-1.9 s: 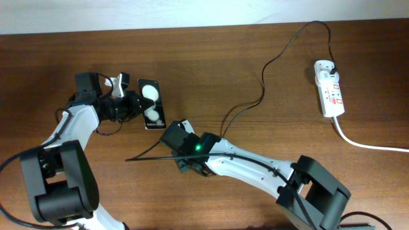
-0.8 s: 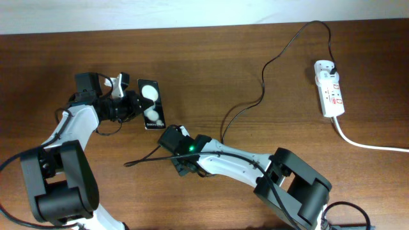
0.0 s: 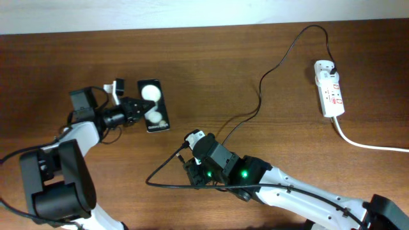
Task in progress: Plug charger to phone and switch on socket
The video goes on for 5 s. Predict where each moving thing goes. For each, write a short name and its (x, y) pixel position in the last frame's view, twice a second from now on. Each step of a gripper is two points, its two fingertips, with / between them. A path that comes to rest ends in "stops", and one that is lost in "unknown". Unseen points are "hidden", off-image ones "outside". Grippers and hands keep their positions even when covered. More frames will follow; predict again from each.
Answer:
black Galaxy flip phone: (153, 105) (166, 102) (165, 100) (165, 99) stops
robot's left gripper: (155, 104)/(155, 104) (166, 101)/(166, 100) (166, 100)/(166, 99) stops
robot's right gripper: (185, 166)/(185, 166) (181, 153)/(181, 153) (182, 149)/(182, 149) (172, 140)/(172, 140) (174, 136)/(174, 136) stops

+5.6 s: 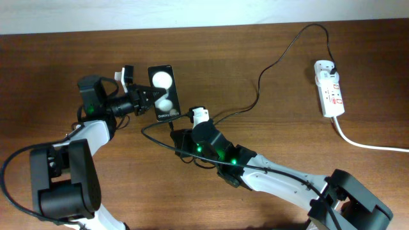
black Galaxy flip phone: (164, 93) (163, 92) (161, 92) (162, 95) (165, 104) (160, 113) (171, 120) stops
robot's left gripper: (165, 92)/(165, 92) (164, 94)/(164, 94) (162, 91)/(162, 91) (165, 93)/(165, 93) (168, 99)/(168, 98) (159, 114)/(160, 113) (173, 120)/(174, 120) (175, 120)/(176, 120) (174, 120)/(175, 119) (175, 119)/(176, 119) (172, 120)/(175, 118)
robot's right gripper: (173, 132)/(173, 132) (174, 131)/(174, 131) (171, 127)/(171, 127) (167, 124)/(177, 123) (193, 133)/(221, 130) (221, 134)/(249, 136) stops

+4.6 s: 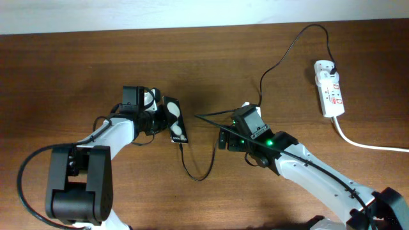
robot's left gripper: (175, 119)/(176, 119) (172, 120)/(175, 118) (169, 121)/(174, 119) (167, 122)/(177, 117) (167, 122)/(179, 116) (165, 122)/(182, 113) (165, 121)/(182, 113) (161, 120)/(182, 110) (153, 123)/(175, 111) (145, 124)/(168, 112) (140, 124)/(164, 112)

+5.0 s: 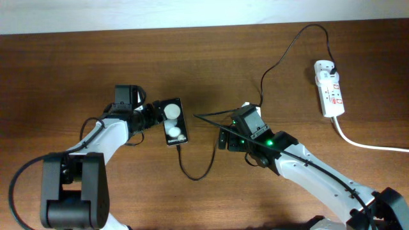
robot's left gripper: (140, 124)/(164, 112) (130, 126)/(154, 113) (120, 129)/(143, 114) stops
robot's right gripper: (221, 134)/(249, 136) (221, 134)/(249, 136) (221, 134)/(249, 136) (224, 139)/(252, 141) (224, 139)/(252, 141) (225, 141)/(253, 143) (236, 126)/(268, 131) (300, 107)/(330, 125) (317, 106)/(344, 125) (316, 112)/(343, 130) (316, 112)/(343, 130)

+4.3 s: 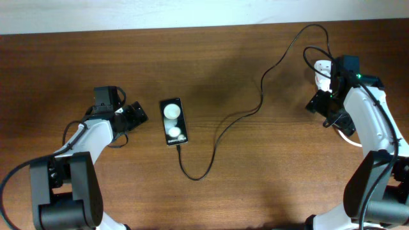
robot's right gripper: (316, 112)/(343, 130) (316, 112)/(343, 130) (316, 112)/(343, 130) (316, 112)/(343, 130) (337, 73)/(365, 93) (352, 66)/(375, 88) (340, 89)/(361, 108) (337, 86)/(357, 106) (336, 86)/(355, 106) (334, 87)/(353, 107) (332, 100)/(357, 115)

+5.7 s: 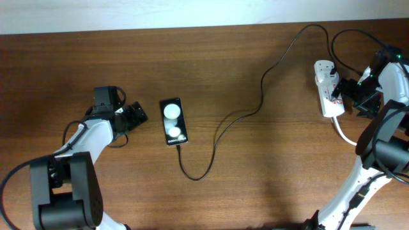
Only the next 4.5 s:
robot's left gripper: (120, 130)/(143, 115) (120, 130)/(143, 115) (120, 130)/(143, 115) (120, 130)/(143, 115) (120, 130)/(143, 115) (115, 114)/(139, 99) (122, 112)/(148, 99) (123, 130)/(150, 119) (131, 118)/(159, 120) (132, 130)/(161, 134)

